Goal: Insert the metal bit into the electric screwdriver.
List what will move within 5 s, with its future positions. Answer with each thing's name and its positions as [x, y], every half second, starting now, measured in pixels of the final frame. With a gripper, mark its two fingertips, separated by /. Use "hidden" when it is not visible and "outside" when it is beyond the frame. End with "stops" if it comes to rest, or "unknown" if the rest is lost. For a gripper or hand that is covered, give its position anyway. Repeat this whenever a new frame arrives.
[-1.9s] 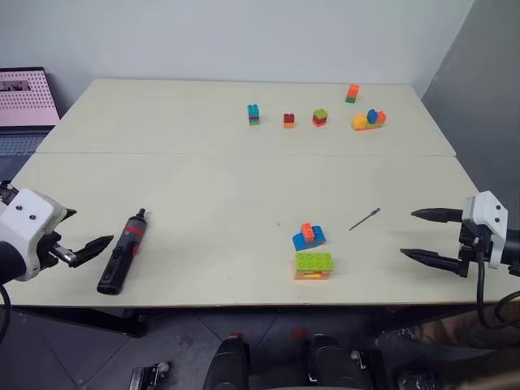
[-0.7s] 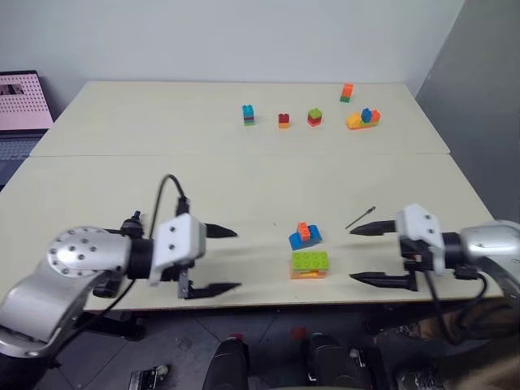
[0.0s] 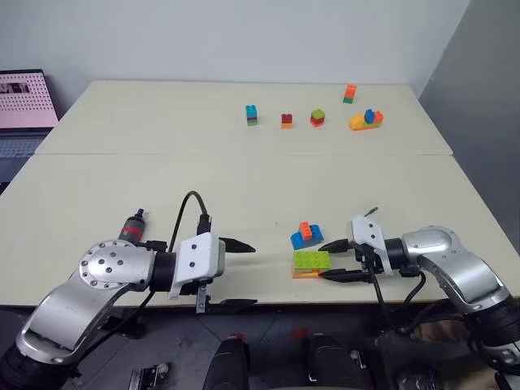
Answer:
green and orange block stack: [313, 265] [341, 244] [407, 208] [428, 198] stops
blue and orange block stack: [308, 236] [308, 236] [308, 236] [308, 236] [308, 236] [308, 236] [310, 235] [320, 230] [402, 230] [429, 231] [432, 233]
left gripper: [256, 250]/[258, 301] [268, 239]/[275, 288] [294, 217]/[305, 265] [300, 212]/[311, 259] [264, 218]/[275, 259] [257, 225]/[266, 266] [261, 229]/[269, 271] [269, 230]/[278, 273] [306, 219]/[315, 265] [336, 216]/[343, 266] [271, 205]/[290, 239]
right gripper: [318, 249]/[318, 275] [351, 233]/[348, 253] [416, 208]/[408, 217] [442, 203]/[426, 206] [441, 188]/[412, 210] [325, 207]/[323, 242] [310, 221]/[312, 251] [322, 219]/[319, 239] [404, 223]/[397, 235] [431, 226]/[421, 234] [413, 211]/[398, 232]

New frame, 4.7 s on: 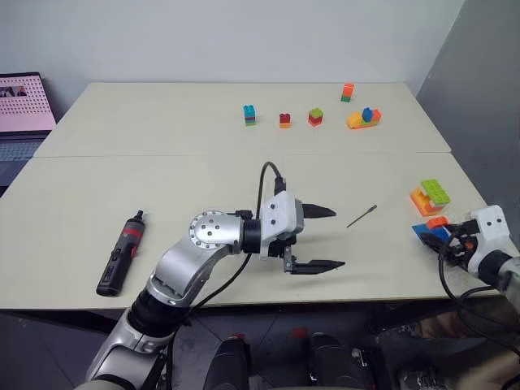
black electric screwdriver: [123, 253] [123, 253] [123, 253] [123, 253] [123, 253] [123, 253] [123, 253] [144, 240] [235, 187] [286, 171] [273, 182]
left gripper: [336, 214]/[345, 262] [227, 199]/[252, 223] [138, 190]/[176, 195] [129, 205]/[167, 210] [123, 213]/[158, 218] [121, 218]/[153, 223] [123, 218]/[149, 223] [145, 209]/[165, 213] [237, 159]/[256, 165] [287, 146]/[305, 152] [269, 158]/[289, 164]
right gripper: [440, 225]/[419, 235] [396, 202]/[384, 229] [352, 185]/[350, 228] [317, 197]/[323, 240] [306, 204]/[315, 250] [300, 207]/[310, 255] [300, 208]/[311, 257] [312, 199]/[320, 248] [350, 179]/[348, 225] [363, 169]/[352, 214] [358, 173]/[349, 216]

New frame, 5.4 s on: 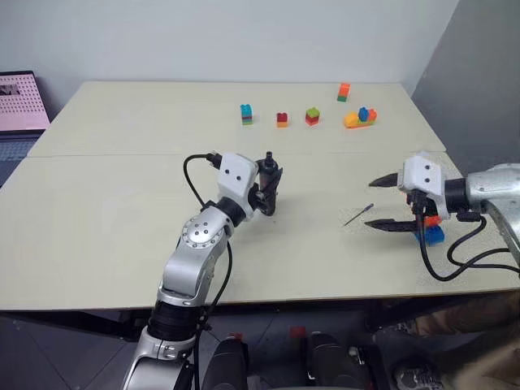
black electric screwdriver: [268, 185] [263, 187] [259, 189] [259, 189] [260, 188] [258, 188] [258, 188] [279, 188] [293, 193] [297, 196] [298, 197]
thin metal bit: [363, 218] [356, 214] [354, 214] [354, 214] [354, 214] [353, 214] [350, 211] [353, 199] [350, 188] [342, 165] [338, 145]
green and orange block stack: hidden [418, 197] [418, 197] [418, 197] [418, 197] [418, 197] [418, 197] hidden hidden hidden [429, 197]
blue and orange block stack: [432, 233] [422, 228] [420, 227] [420, 227] [420, 227] [420, 227] [420, 227] [428, 231] [432, 233] stops
left gripper: [261, 162]/[283, 169] [255, 164]/[277, 171] [250, 167]/[274, 173] [251, 166]/[274, 173] [252, 164]/[275, 171] [250, 166]/[273, 172] [250, 166]/[273, 172] [273, 163]/[294, 171] [290, 166]/[308, 176] [297, 170]/[314, 180] [299, 171]/[316, 181]
right gripper: [368, 185]/[364, 223] [360, 199]/[368, 227] [357, 207]/[361, 219] [358, 207]/[362, 217] [360, 206]/[363, 218] [356, 209]/[359, 214] [356, 207]/[358, 212] [355, 200]/[356, 204] [350, 193]/[349, 198] [338, 174]/[337, 178] [332, 155]/[331, 159]

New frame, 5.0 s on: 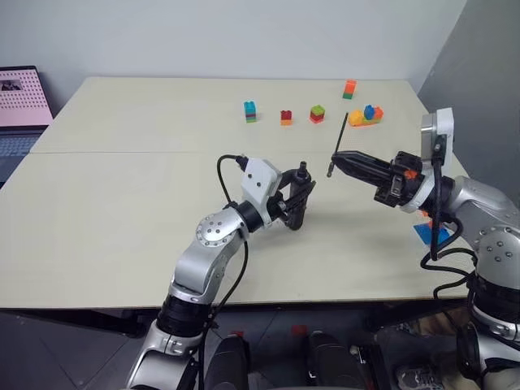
black electric screwdriver: [298, 197] [298, 199] [299, 201] [299, 202] [299, 202] [299, 202] [277, 185] [255, 169] [253, 188] [256, 188] [250, 188]
thin metal bit: [338, 145] [327, 128] [316, 137] [309, 139] [307, 147] [305, 154] [299, 144] [294, 134] [309, 198] [311, 206] [307, 208]
left gripper: [299, 171]/[316, 181] [298, 174]/[315, 185] [298, 176]/[315, 188] [298, 176]/[316, 190] [299, 177]/[316, 190] [299, 177]/[316, 191] [283, 165]/[297, 178] [267, 153]/[278, 166] [268, 190]/[267, 202] [271, 188]/[273, 210] [233, 172]/[236, 209]
right gripper: [332, 155]/[331, 159] [321, 141]/[320, 145] [312, 147]/[311, 151] [306, 148]/[306, 152] [305, 154]/[304, 159] [303, 159]/[302, 164] [331, 156]/[329, 170] [360, 152]/[355, 175] [369, 175]/[366, 204] [362, 181]/[359, 210] [365, 184]/[361, 211]

